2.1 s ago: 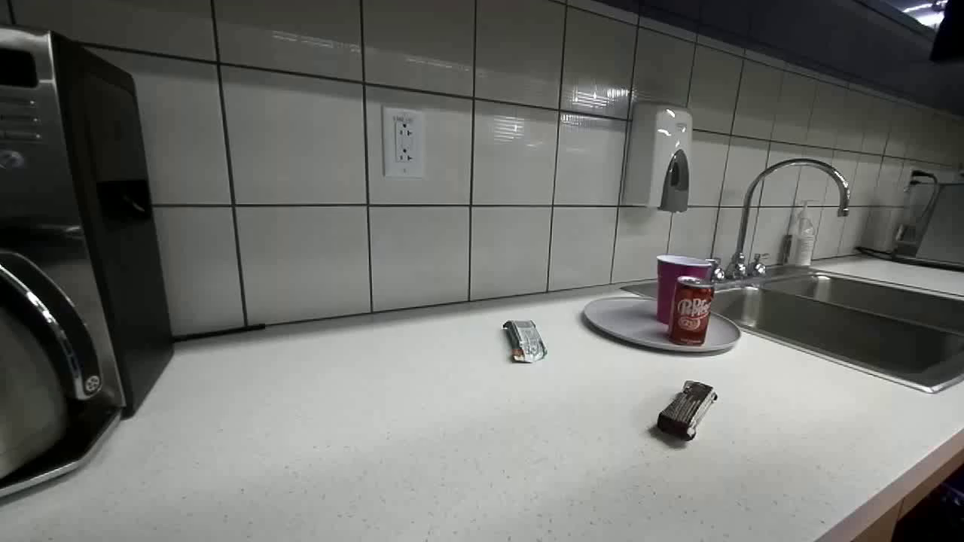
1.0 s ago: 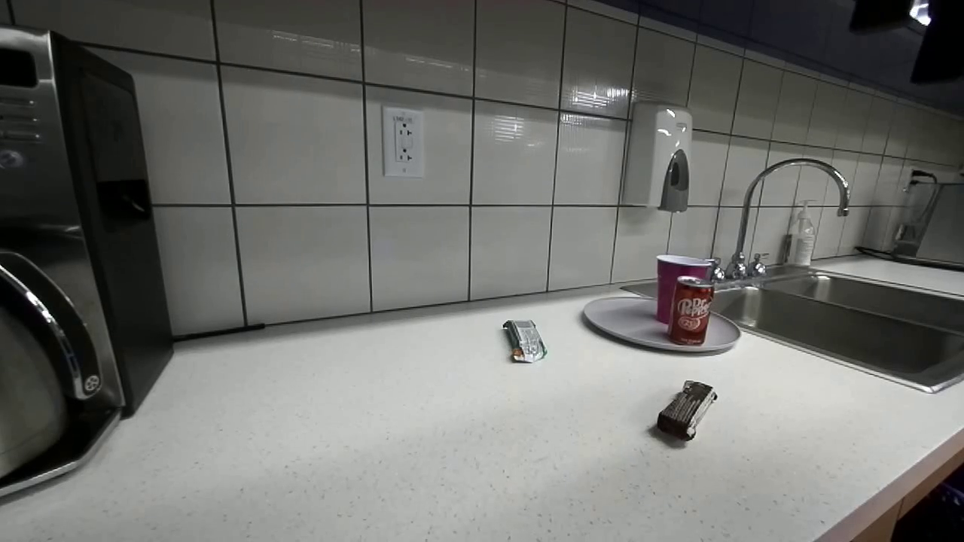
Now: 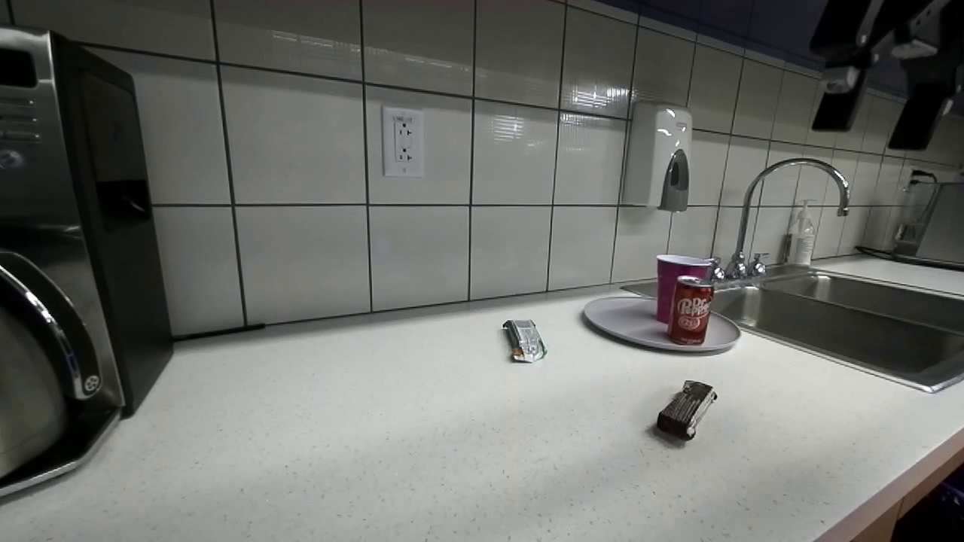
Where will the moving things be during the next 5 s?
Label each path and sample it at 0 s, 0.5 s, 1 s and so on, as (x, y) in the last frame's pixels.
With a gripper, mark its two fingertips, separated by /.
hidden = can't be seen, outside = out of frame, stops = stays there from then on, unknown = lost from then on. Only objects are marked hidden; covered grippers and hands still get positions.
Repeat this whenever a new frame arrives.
gripper: (898, 148)/(835, 133) (917, 162)/(852, 150) (891, 181)/(824, 173) (857, 207)/(792, 205) (833, 223)/(772, 225) (806, 239)/(749, 241) (779, 249)/(724, 252) (751, 266)/(700, 270) (729, 274)/(681, 278) (720, 284)/(673, 290) (719, 295)/(673, 300)

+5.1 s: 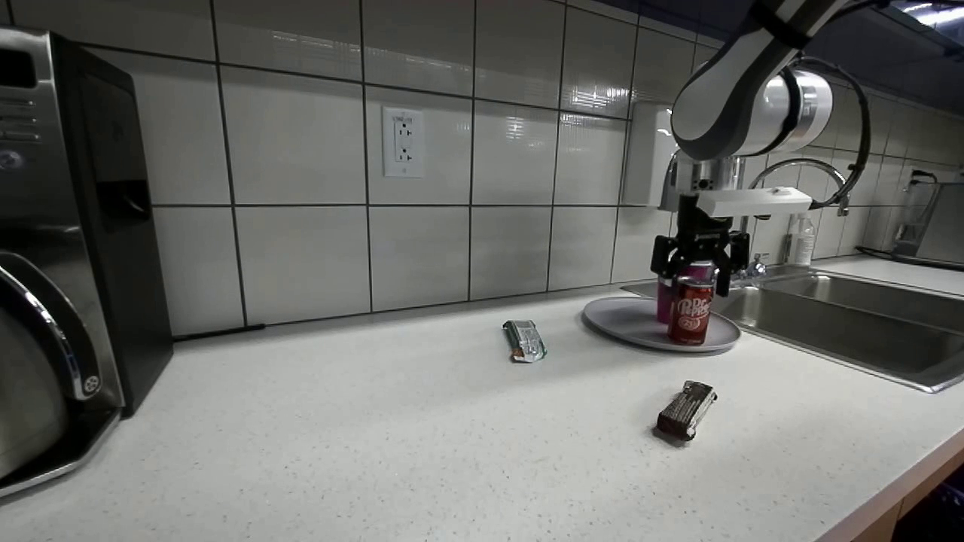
red Dr Pepper can: (690, 312) (688, 308) (686, 304) (693, 300) (717, 301) (752, 321) (788, 341) (815, 361) (824, 371) stops
gripper: (719, 295)/(673, 301) (710, 301)/(679, 304) (709, 300)/(677, 303) (709, 289)/(676, 290) (737, 287)/(702, 288) (774, 300)/(736, 302) (813, 324)/(772, 326) (847, 343)/(801, 346) (865, 336)/(794, 339) (855, 306)/(785, 307) (834, 270)/(767, 270)

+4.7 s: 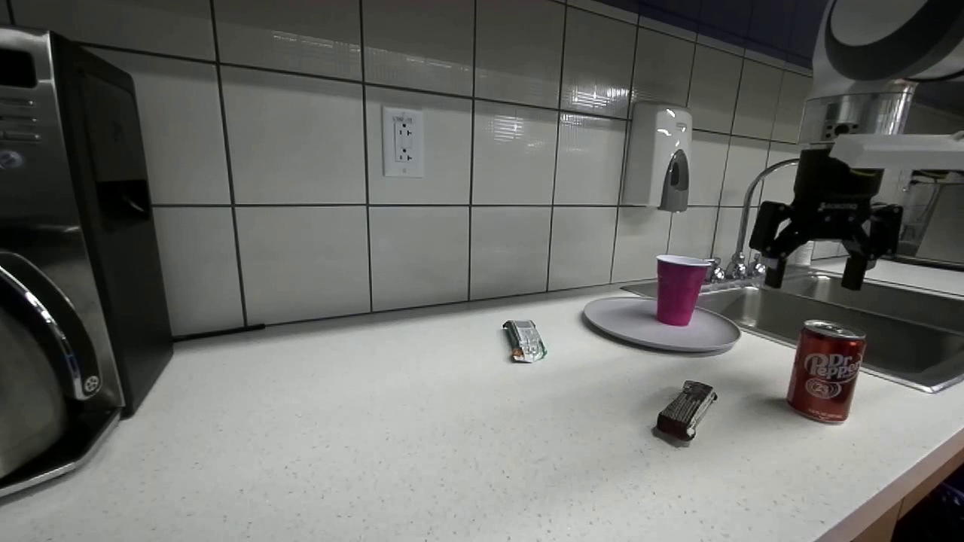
magenta plastic cup: (681, 291) (681, 291) (681, 291) (681, 291) (681, 291) (681, 291) (681, 291) (679, 289) (678, 285) (683, 277) (700, 273)
gripper: (846, 287)/(777, 288) (820, 256)/(756, 256) (786, 239)/(728, 239) (757, 244)/(703, 244) (741, 254)/(690, 255) (732, 265)/(682, 266) (727, 271)/(678, 272) (712, 276)/(690, 276) (701, 273)/(698, 273) (700, 263)/(697, 263) (725, 258)/(722, 258)

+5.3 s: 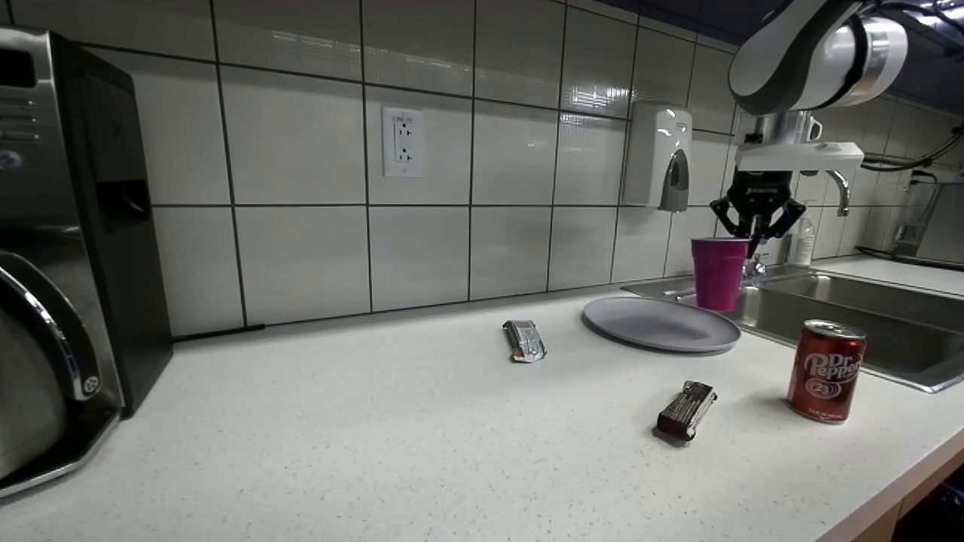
magenta plastic cup: (718, 274) (753, 279) (794, 282) (838, 285) (838, 290) (836, 296) (825, 309) (822, 319) (832, 325) stops
gripper: (747, 258)/(744, 258) (786, 262)/(782, 262) (834, 262)/(829, 262) (885, 263)/(880, 263) (898, 266)/(892, 266) (880, 277)/(875, 276) (866, 292)/(861, 291) (861, 304)/(856, 303) (874, 304)/(838, 302) (893, 289)/(818, 286) (891, 258)/(816, 257)

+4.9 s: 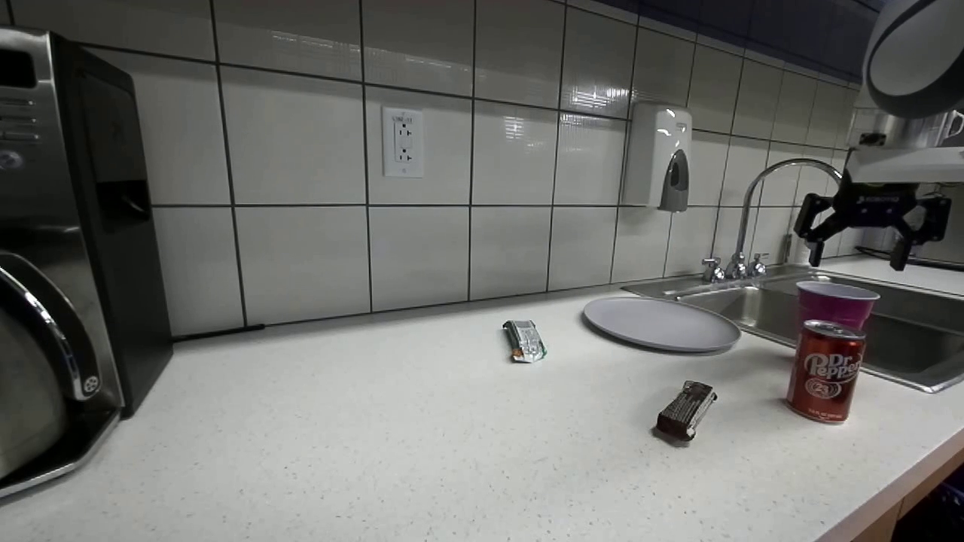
gripper: (893, 267)/(818, 266) (877, 244)/(803, 244) (828, 239)/(759, 241) (776, 238)/(712, 243) (734, 244)/(670, 248) (690, 252)/(623, 253) (640, 262)/(573, 259) (605, 281)/(539, 278) (589, 292)/(526, 293) (574, 304)/(515, 304) (560, 314)/(503, 312)

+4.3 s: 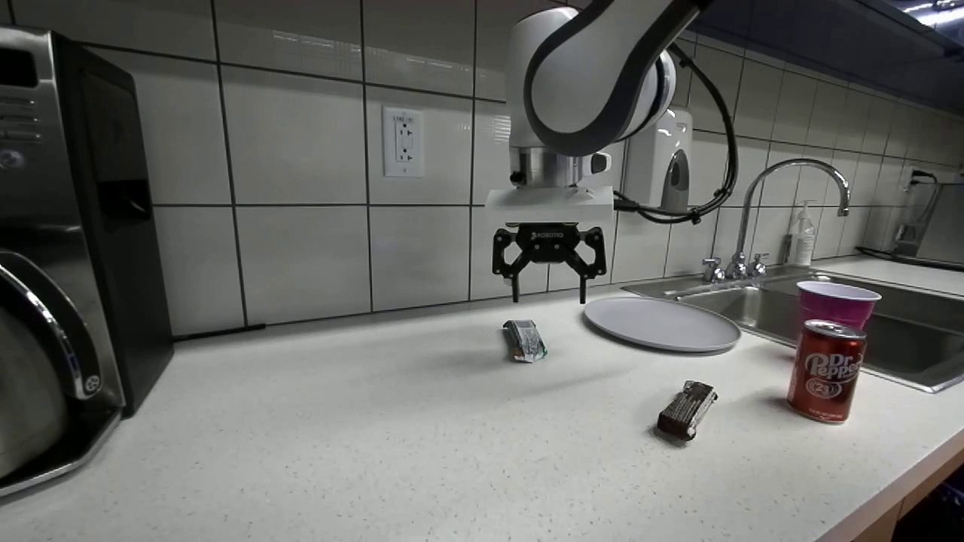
gripper: (579, 300)/(518, 301) (565, 311)/(507, 309) (555, 317)/(499, 314) (558, 315)/(502, 316) (557, 314)/(500, 316) (556, 313)/(500, 315) (556, 314)/(500, 316) (548, 321)/(492, 319) (557, 328)/(501, 325) (562, 329)/(506, 325) (565, 330)/(509, 326)

